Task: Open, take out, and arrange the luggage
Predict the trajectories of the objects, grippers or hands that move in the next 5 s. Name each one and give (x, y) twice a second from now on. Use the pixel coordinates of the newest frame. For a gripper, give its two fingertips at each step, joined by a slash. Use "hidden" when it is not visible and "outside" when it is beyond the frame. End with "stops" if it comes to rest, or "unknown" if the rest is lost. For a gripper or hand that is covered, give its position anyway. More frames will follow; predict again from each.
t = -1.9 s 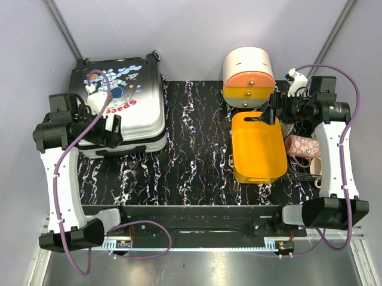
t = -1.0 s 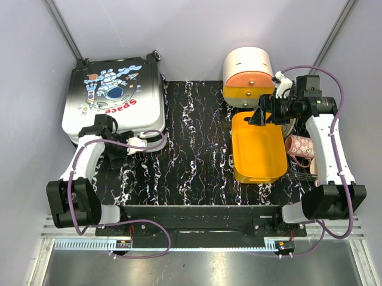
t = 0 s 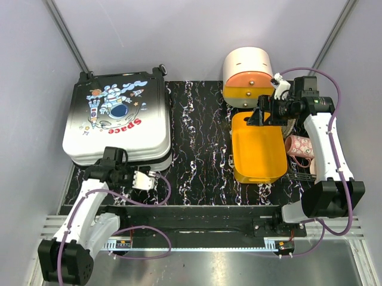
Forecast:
black and white space-print suitcase: (119, 121) (119, 123) (119, 123) (119, 123) (119, 123) (119, 123) (141, 122) (159, 121) (152, 118) (137, 113) (137, 113)
robot's left gripper: (131, 175)/(130, 178) (126, 124)/(137, 148) (74, 98)/(95, 98) (66, 101)/(86, 99) (74, 100)/(91, 98) (74, 101)/(91, 97) (85, 96)/(101, 95) (117, 82)/(131, 83) (97, 108)/(112, 104) (103, 107)/(119, 106) (124, 110)/(140, 118)
robot's right gripper: (248, 124)/(263, 123) (241, 125)/(256, 124) (231, 128)/(246, 125) (229, 130)/(243, 126) (228, 130)/(241, 126) (228, 132)/(241, 128) (224, 141)/(236, 135) (208, 163)/(217, 153) (181, 160)/(188, 150) (161, 140)/(170, 128) (197, 134)/(206, 127)

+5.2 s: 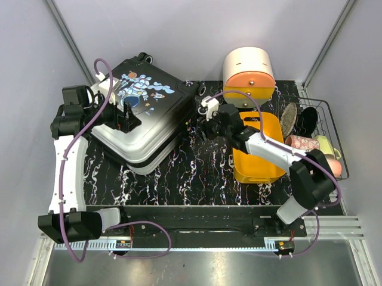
black and white space-print suitcase: (137, 113) (137, 113) (137, 113) (137, 113) (137, 113) (137, 113) (136, 114) (131, 119) stops
robot's left gripper: (125, 114)/(141, 121) (126, 118)/(142, 122) (118, 126)/(133, 123) (95, 147)/(105, 133) (94, 164)/(101, 152) (103, 164)/(109, 154) (109, 163)/(114, 156) (104, 162)/(105, 161) (100, 164)/(101, 163) stops
robot's right gripper: (196, 133)/(203, 127) (190, 130)/(195, 125) (189, 126)/(191, 124) (189, 125)/(189, 125) (174, 140)/(174, 140) (191, 132)/(192, 131) (197, 135)/(206, 128) (202, 135)/(210, 128) (186, 142)/(192, 135) (181, 139)/(186, 133) (181, 134)/(181, 134)

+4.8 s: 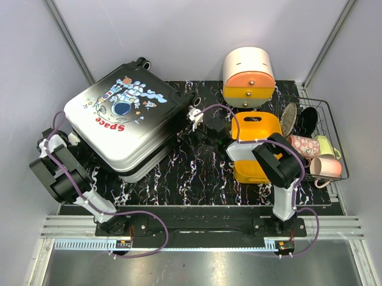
black and white space-print suitcase: (130, 120) (130, 120) (130, 118) (132, 115) (133, 113) (134, 113) (141, 112) stops
yellow plastic bin: (258, 147) (258, 147) (258, 147) (256, 146) (249, 144) (248, 146) (256, 149) stops
robot's left gripper: (100, 164)/(101, 163) (100, 164)/(101, 163) (100, 161)/(102, 160) (100, 153)/(102, 152) (101, 151)/(102, 150) (101, 150)/(103, 149) (89, 155)/(104, 145) (81, 153)/(97, 144) (68, 118)/(89, 123) (132, 134)/(145, 149) (121, 129)/(136, 143)
robot's right gripper: (180, 136)/(182, 133) (191, 125)/(191, 125) (191, 118)/(191, 118) (191, 110)/(191, 110) (185, 104)/(185, 104) (188, 103)/(195, 98) (198, 102)/(211, 92) (203, 114)/(214, 99) (209, 91)/(219, 81) (201, 93)/(209, 90) (196, 100)/(198, 98)

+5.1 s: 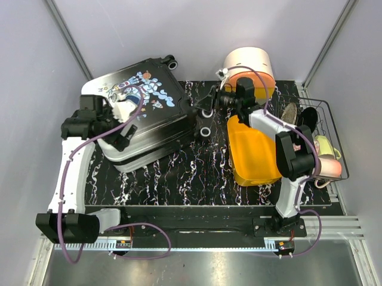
black and white space-print suitcase: (141, 114) (138, 115) (138, 115) (138, 115) (136, 114) (134, 112) stops
robot's left gripper: (112, 130)/(128, 143) (89, 132)/(109, 140) (88, 129)/(107, 134) (94, 135)/(112, 139) (99, 142)/(114, 139) (96, 138)/(111, 135) (98, 131)/(112, 128) (98, 131)/(113, 128) (99, 132)/(113, 129) (96, 127)/(112, 126) (167, 113)/(176, 130)
robot's right gripper: (194, 107)/(197, 105) (180, 137)/(183, 133) (186, 127)/(190, 118) (180, 141)/(184, 132) (163, 152)/(167, 144) (186, 141)/(192, 131) (184, 145)/(189, 136) (173, 147)/(178, 138) (174, 139)/(174, 139) (180, 123)/(180, 123) (181, 124)/(181, 124)

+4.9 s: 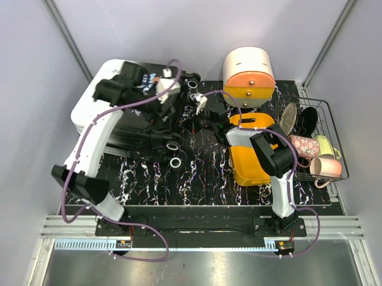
robot's left gripper: (162, 112)/(171, 128) (178, 129)/(184, 144) (165, 150)/(167, 165) (151, 156)/(154, 170) (142, 153)/(144, 168) (133, 153)/(134, 168) (131, 152)/(132, 168) (131, 152)/(132, 171) (125, 121)/(140, 137) (98, 127)/(117, 125) (90, 143)/(108, 135)
robot's right gripper: (180, 124)/(180, 124) (180, 124)/(180, 124) (176, 132)/(176, 132) (194, 113)/(194, 113) (195, 110)/(195, 110) (195, 105)/(195, 105) (190, 100)/(190, 100) (188, 97)/(189, 96) (207, 76)/(219, 70) (189, 91)/(202, 80) (187, 116)/(197, 107)

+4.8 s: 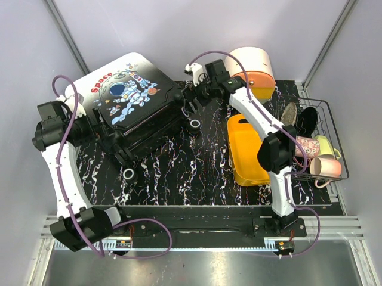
black and white space-print suitcase: (128, 109) (128, 109) (128, 109) (128, 109) (128, 109) (129, 109) (135, 113) (141, 116) (142, 116) (143, 113) (142, 110)
robot's left gripper: (94, 137)/(113, 131) (87, 141)/(105, 132) (95, 130)/(109, 121) (93, 127)/(108, 119) (93, 126)/(108, 119) (93, 129)/(109, 121) (92, 125)/(104, 113) (86, 116)/(99, 106) (91, 115)/(104, 105) (103, 99)/(116, 94) (90, 95)/(110, 96)
robot's right gripper: (186, 110)/(197, 100) (193, 116)/(193, 116) (194, 139)/(194, 138) (181, 113)/(194, 101) (182, 114)/(195, 103) (185, 112)/(191, 107) (186, 128)/(194, 124) (183, 139)/(195, 130) (200, 109)/(211, 101) (204, 125)/(208, 121) (189, 140)/(192, 134)

